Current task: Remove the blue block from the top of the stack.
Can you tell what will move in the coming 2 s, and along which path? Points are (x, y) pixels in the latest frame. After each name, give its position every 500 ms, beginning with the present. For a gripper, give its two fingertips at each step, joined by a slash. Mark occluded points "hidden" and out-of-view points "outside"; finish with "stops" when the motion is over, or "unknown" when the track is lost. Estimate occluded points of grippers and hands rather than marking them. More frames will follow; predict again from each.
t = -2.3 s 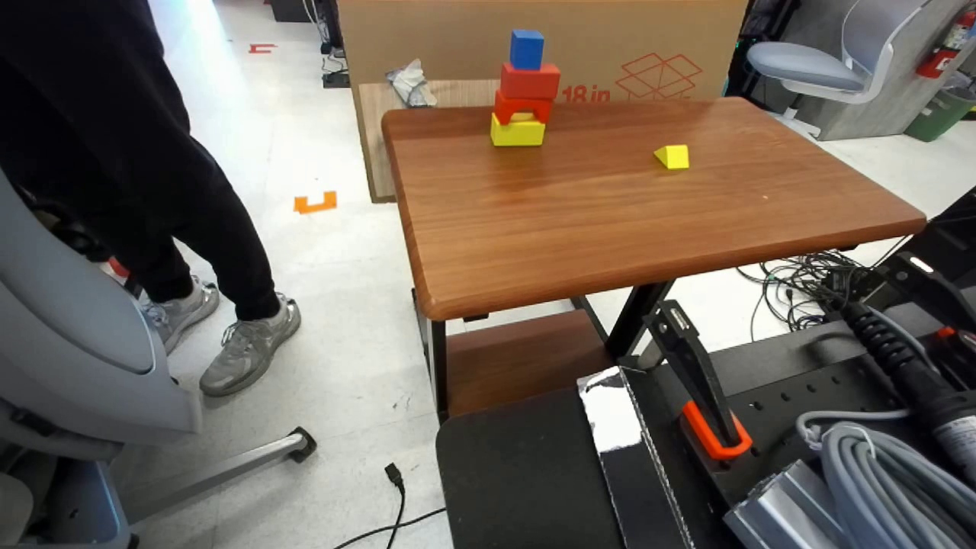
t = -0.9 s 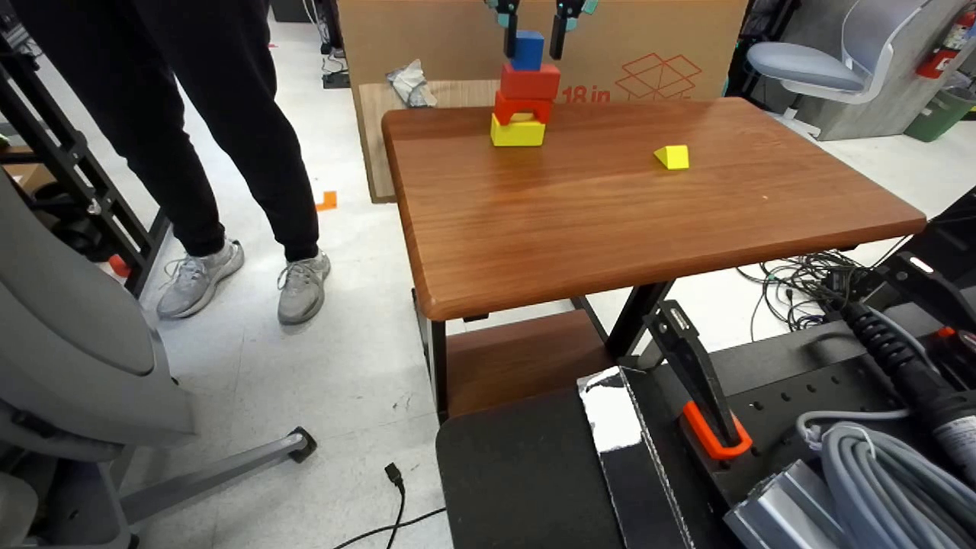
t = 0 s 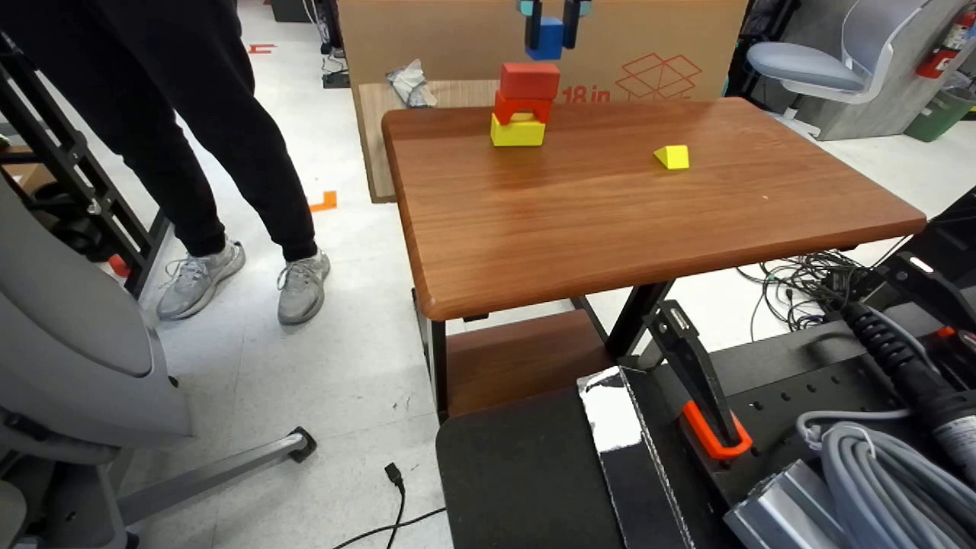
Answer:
blue block: (544, 40) (639, 74) (657, 139) (656, 168) (650, 183)
robot gripper: (532, 49)/(569, 47) (630, 83)/(669, 80) (647, 150)/(683, 146) (638, 167)/(685, 165) (623, 166)/(686, 165)

